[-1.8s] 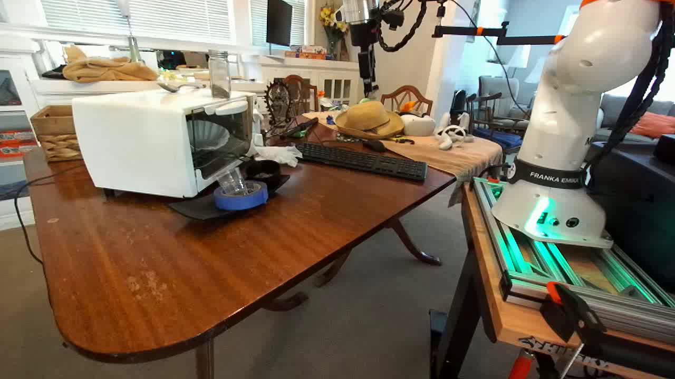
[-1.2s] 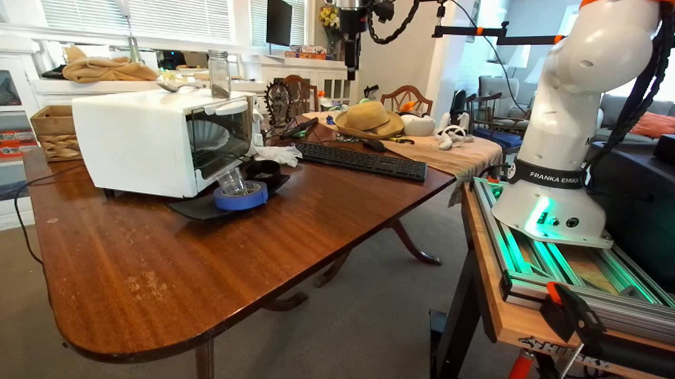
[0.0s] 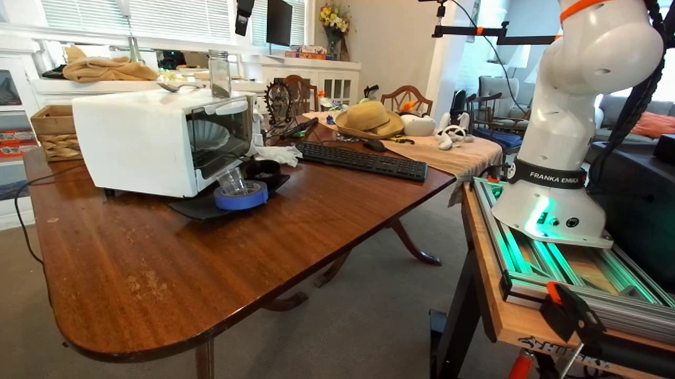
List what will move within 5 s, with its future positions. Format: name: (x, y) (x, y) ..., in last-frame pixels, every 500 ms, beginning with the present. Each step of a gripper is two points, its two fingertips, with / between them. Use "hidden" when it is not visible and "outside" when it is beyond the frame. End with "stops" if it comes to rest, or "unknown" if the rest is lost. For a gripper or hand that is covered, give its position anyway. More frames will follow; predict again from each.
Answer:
clear glass spice jar: (219, 75) (219, 75) (219, 75) (219, 75) (219, 75) (221, 73) (232, 66) (281, 59) (328, 97) (346, 125) (357, 131)
gripper: (240, 29)/(241, 35) (239, 47)/(239, 51) (236, 59)/(236, 63) (234, 65)/(235, 68) (228, 67)/(230, 71) (225, 73)/(226, 75) (235, 63)/(236, 65) (289, 57)/(288, 59) (335, 94)/(331, 97) (352, 124)/(345, 127) (363, 133)/(355, 135)

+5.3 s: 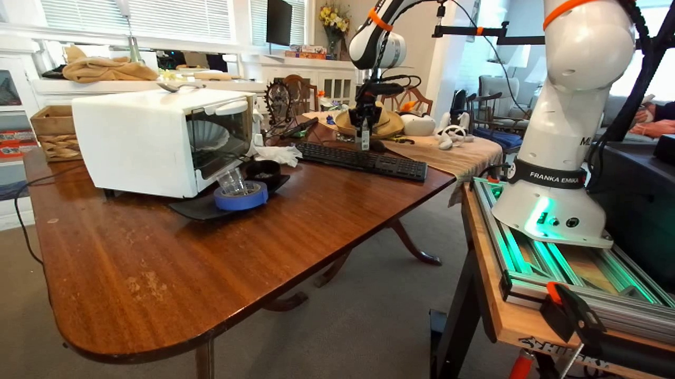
gripper: (369, 135)/(360, 136) (374, 135)/(365, 137) (373, 135)/(364, 137) (373, 135)/(363, 137) (377, 133)/(360, 136) (386, 119)/(368, 123) (364, 66)/(348, 71) (317, 50)/(305, 54) (297, 51)/(292, 54) (297, 51)/(293, 54) (260, 33)/(263, 37)

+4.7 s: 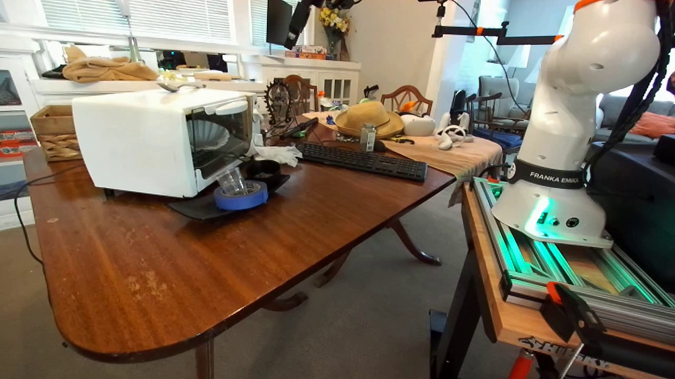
gripper: (291, 45)/(288, 49) (251, 38)/(257, 41) (238, 44)/(249, 49) (235, 40)/(247, 46) (215, 24)/(236, 34) (206, 39)/(235, 48) (198, 57)/(227, 66) (196, 61)/(226, 70) (197, 62)/(227, 72) (188, 75)/(218, 85) (190, 79)/(218, 89)

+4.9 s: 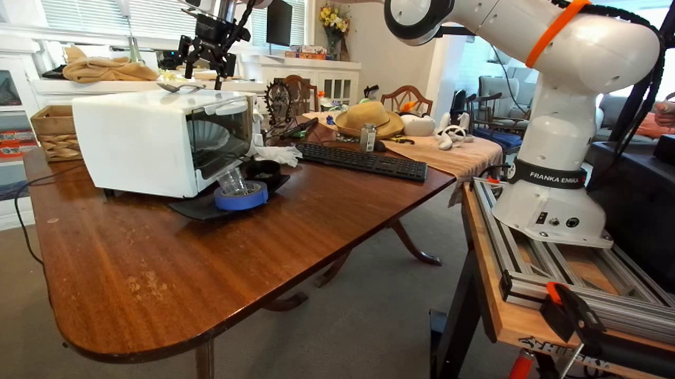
gripper: (190, 79)/(218, 90) (189, 79)/(218, 90) (178, 54)/(205, 70) (178, 58)/(203, 72) (175, 64)/(202, 81) (174, 64)/(201, 81) (171, 74)/(199, 91) (168, 75)/(193, 89) (173, 84)/(181, 89) (174, 86)/(175, 87) (184, 77)/(186, 78)

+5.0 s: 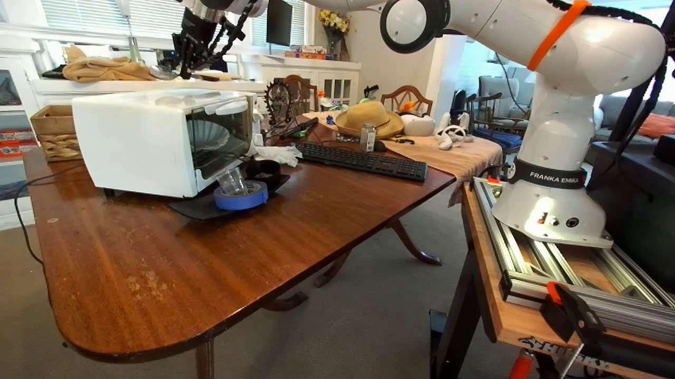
metal spoon: (180, 75) (199, 73) (217, 71) (230, 69) (240, 74) (268, 90) (301, 107) (325, 120) (329, 127) (321, 133) (326, 137)
gripper: (184, 77)/(186, 78) (201, 74)/(202, 75) (219, 70)/(219, 71) (238, 71)/(238, 72) (240, 72)/(240, 72) (275, 95)/(275, 96) (309, 110)/(309, 110) (330, 126)/(330, 126) (333, 129)/(334, 130) (323, 134)/(323, 134) (324, 140)/(325, 141)

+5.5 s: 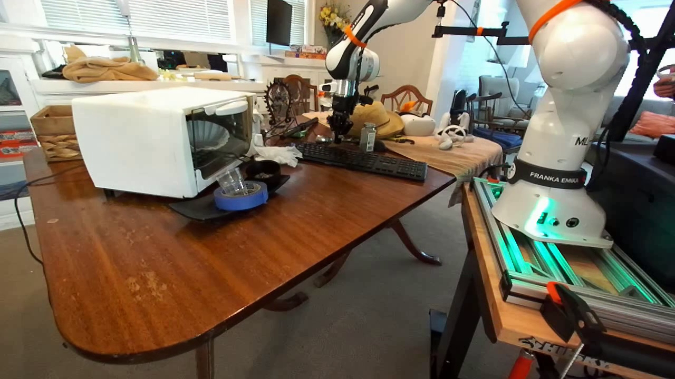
gripper: (337, 143)/(338, 143) (331, 126)/(338, 130) (310, 110)/(321, 113) (286, 108)/(294, 108) (286, 103)/(293, 100) (283, 97)/(290, 94) (308, 84)/(309, 80) (314, 90)/(313, 85) (297, 104)/(297, 100) (283, 131)/(278, 126) (284, 147)/(274, 140)

